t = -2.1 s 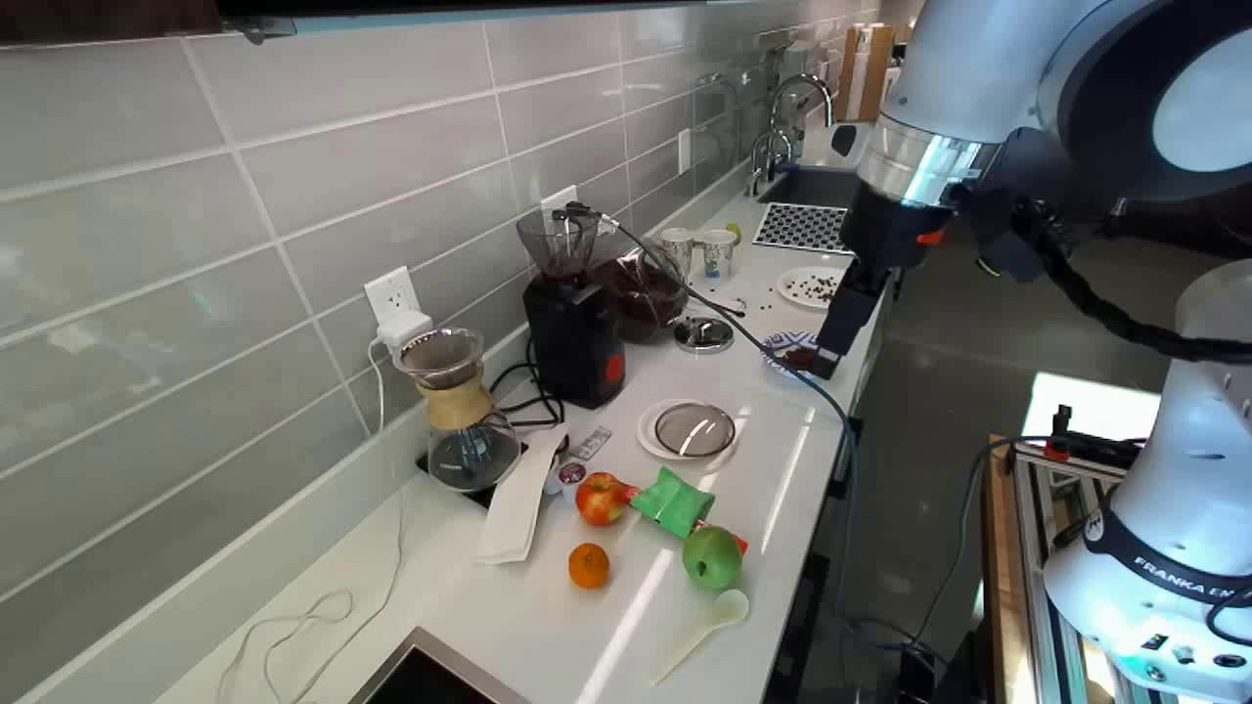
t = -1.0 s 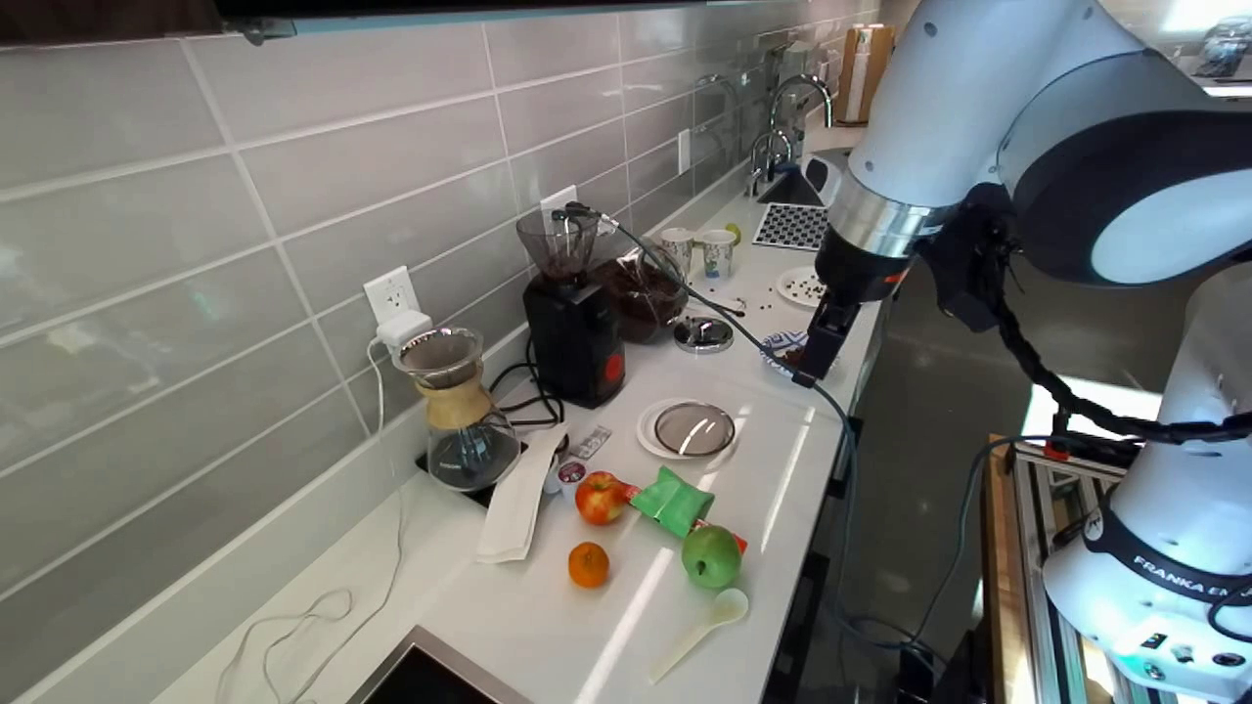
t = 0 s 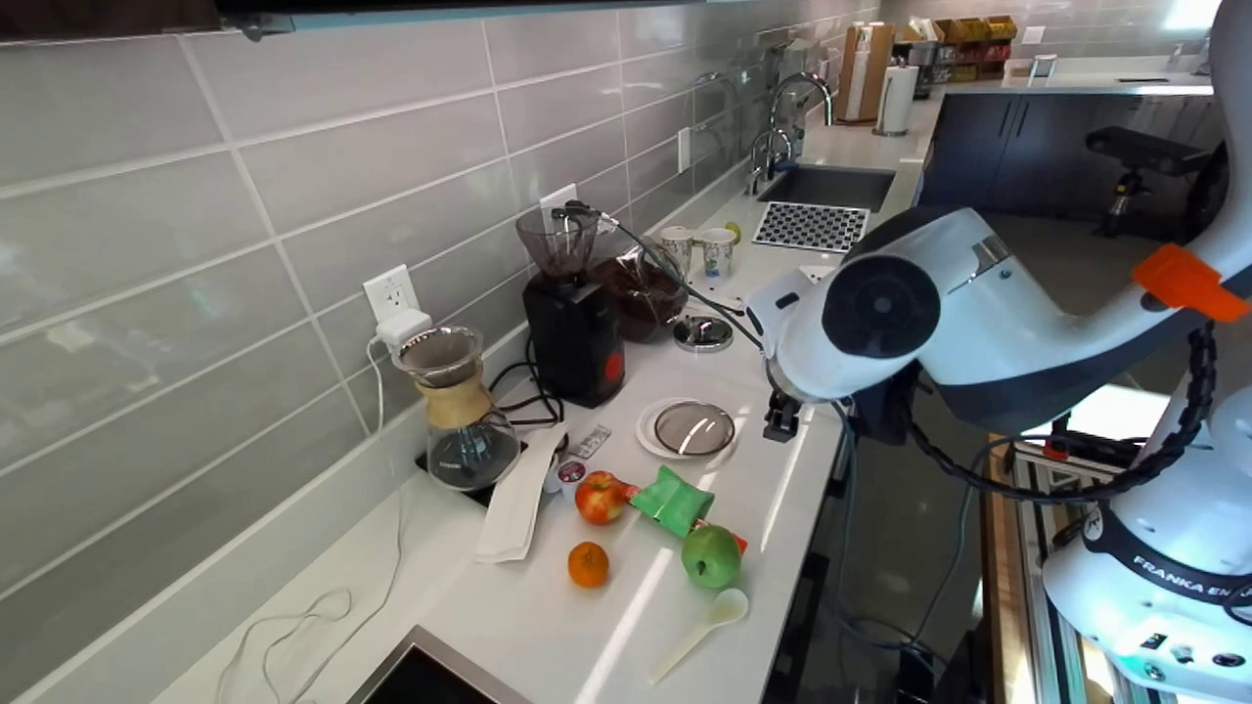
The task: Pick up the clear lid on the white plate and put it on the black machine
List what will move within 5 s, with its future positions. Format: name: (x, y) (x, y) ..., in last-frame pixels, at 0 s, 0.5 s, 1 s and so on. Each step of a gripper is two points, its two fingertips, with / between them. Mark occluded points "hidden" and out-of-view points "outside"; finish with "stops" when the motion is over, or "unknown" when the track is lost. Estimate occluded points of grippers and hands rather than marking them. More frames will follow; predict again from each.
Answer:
gripper: (785, 355)/(771, 418) (783, 367)/(765, 428) (784, 360)/(770, 422) (767, 374)/(763, 435) (750, 395)/(750, 453) (738, 404)/(739, 459) (715, 407)/(718, 461) (705, 410)/(708, 463) (698, 407)/(701, 459) stops

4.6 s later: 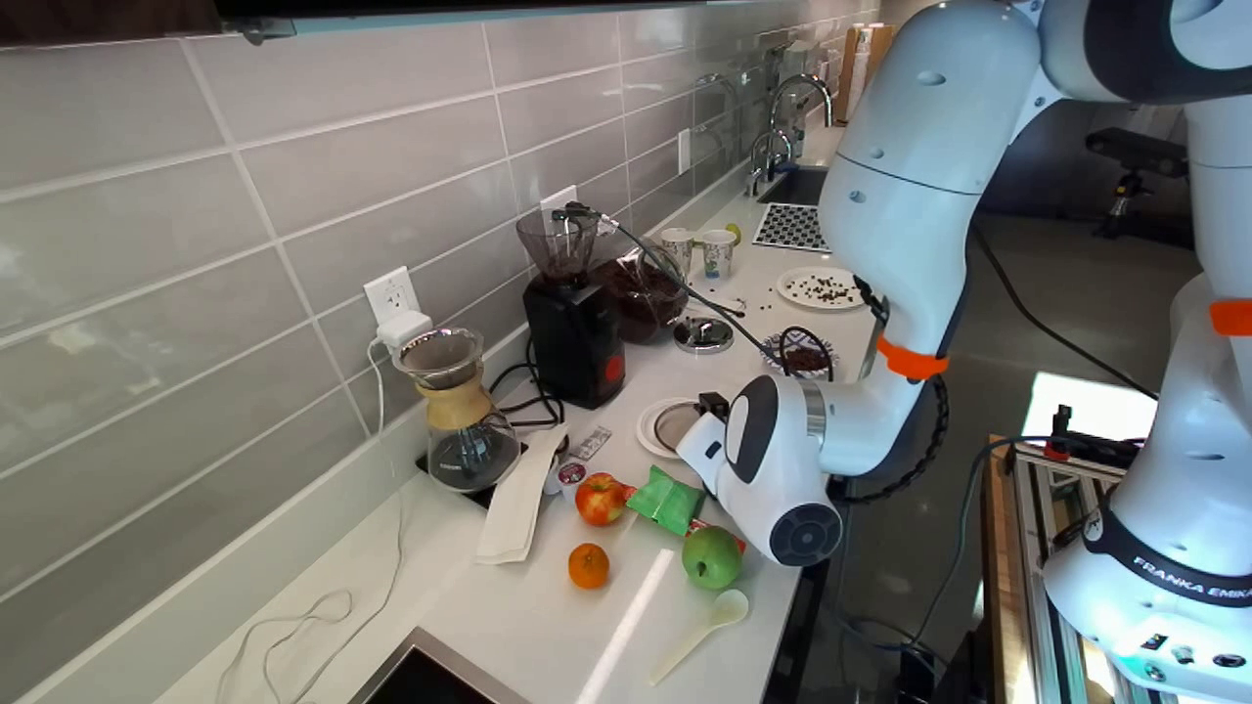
gripper: (696, 408)/(698, 456) (695, 408)/(697, 454) (696, 406)/(698, 454) (702, 417)/(705, 454) (706, 424)/(709, 453) (709, 430)/(709, 441) stops

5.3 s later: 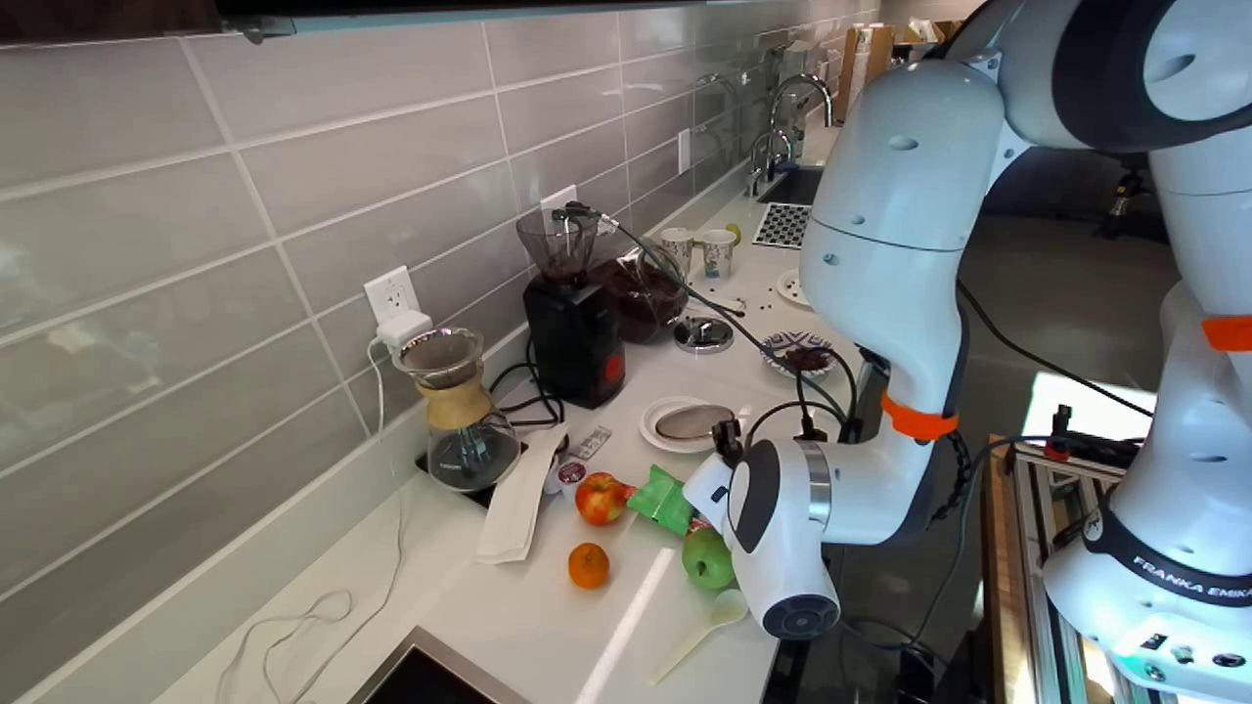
gripper: (714, 430)/(715, 435) (714, 433)/(715, 438) (718, 438)/(718, 443) (728, 442)/(728, 450) (728, 423)/(725, 458) (727, 408)/(721, 458) (718, 410)/(717, 462) (710, 412)/(715, 465) (708, 415)/(720, 468) (705, 407)/(719, 460) (703, 402)/(717, 454)

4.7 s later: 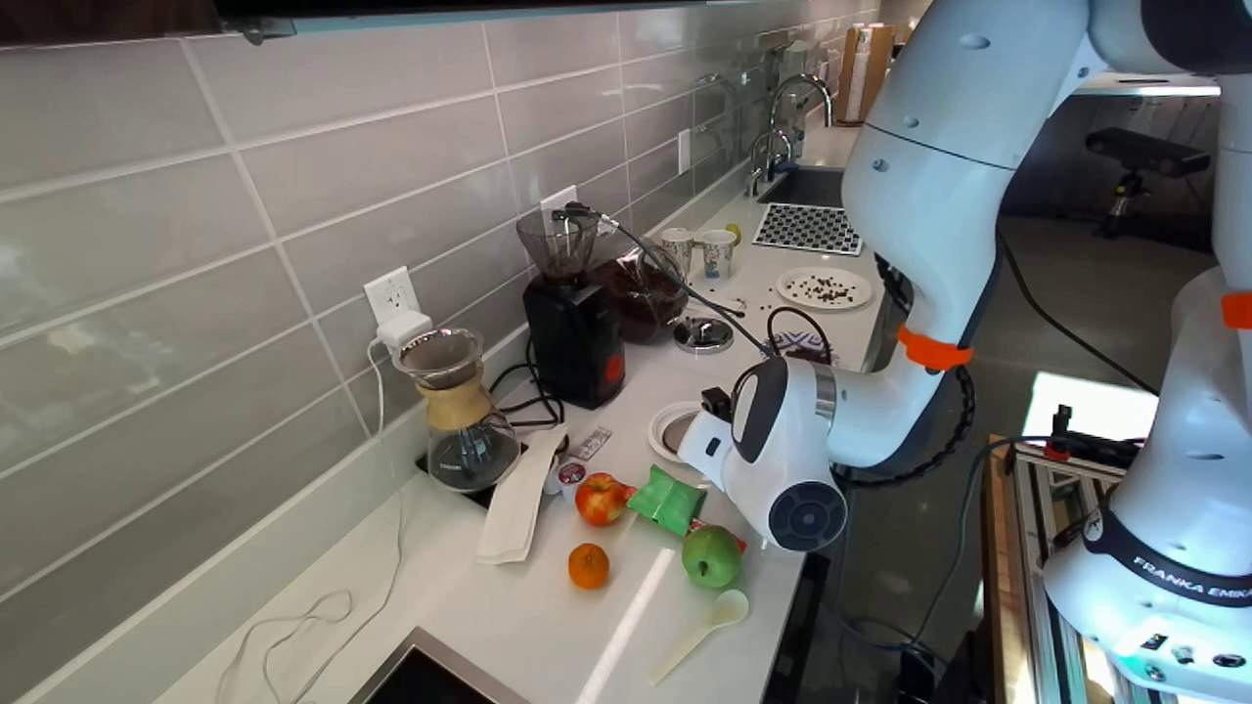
clear round lid: (702, 436) (700, 434) (699, 432) (697, 431) (696, 430) (696, 429) (696, 427) (691, 423) (683, 416) (677, 405) (670, 387)
gripper: (704, 406)/(718, 458) (703, 402)/(717, 453) (705, 406)/(717, 451) (706, 407)/(717, 451) (706, 409)/(716, 449) (706, 411)/(714, 446) (708, 417)/(714, 444) (705, 427)/(706, 437) (699, 415)/(699, 422) (692, 404)/(692, 410) (689, 395)/(689, 400)

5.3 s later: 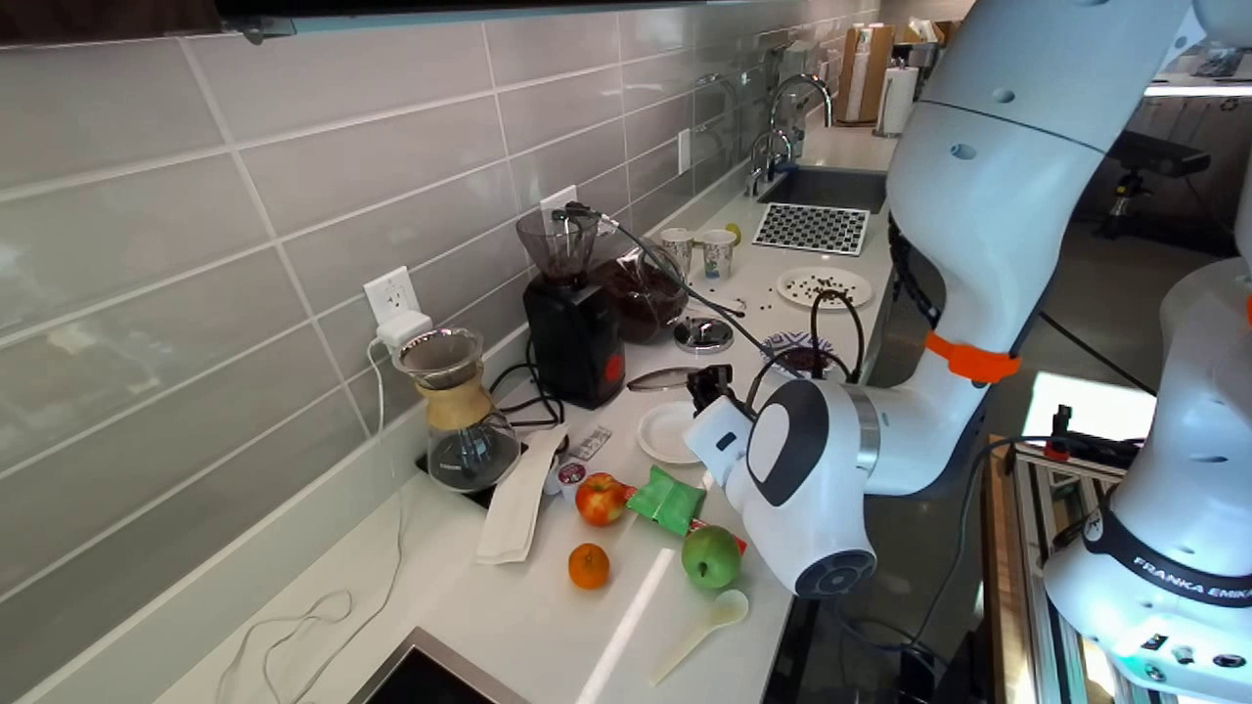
clear round lid: (667, 377) (675, 298) (675, 269) (649, 223) (612, 189) (587, 191) (578, 204) (568, 208) (562, 212) stops
gripper: (690, 377)/(689, 383) (703, 297)/(701, 304) (708, 277)/(707, 283) (679, 225)/(677, 231) (643, 190)/(641, 197) (617, 187)/(616, 193) (604, 197)/(603, 203) (594, 201)/(594, 207) (584, 204)/(584, 210) (580, 210)/(580, 216) (579, 215)/(579, 220)

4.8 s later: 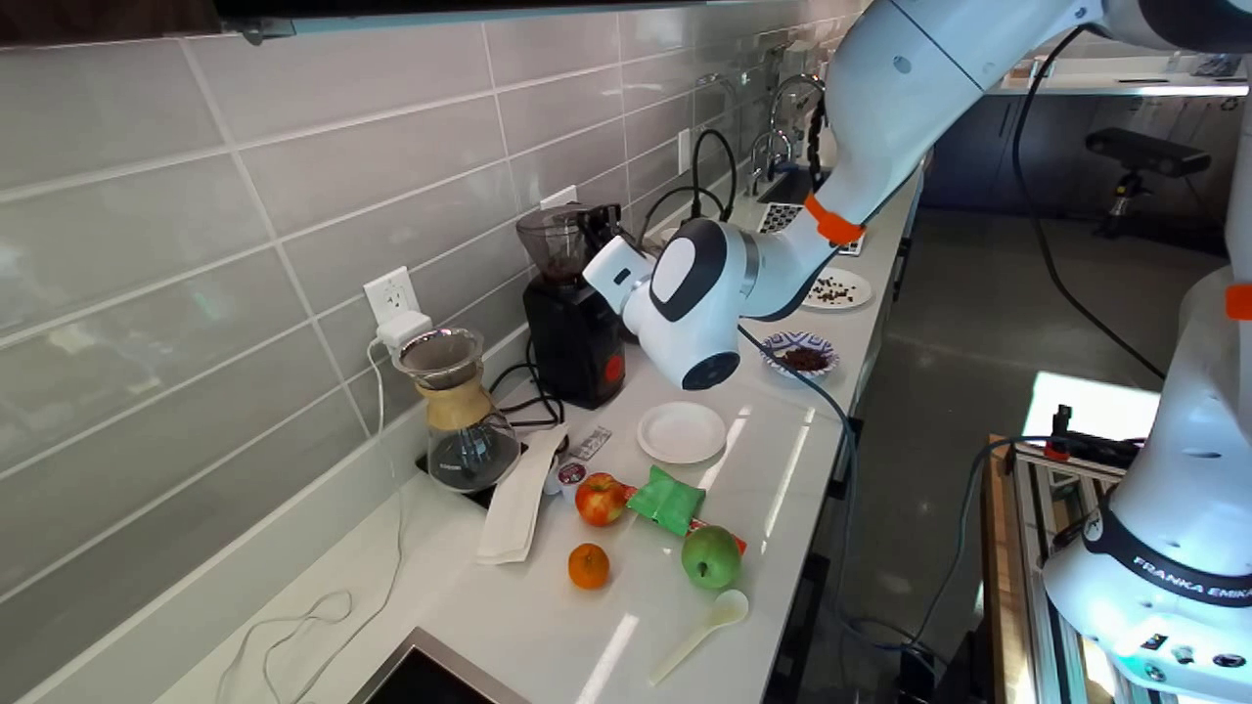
gripper: (579, 214)/(579, 220) (578, 215)/(578, 220) (577, 194)/(576, 222) (578, 169)/(577, 222) (574, 172)/(573, 225) (578, 188)/(576, 243) (624, 186)/(614, 244) (659, 201)/(643, 239) (652, 219)/(646, 230) (632, 235)/(632, 235) (614, 244)/(614, 244)

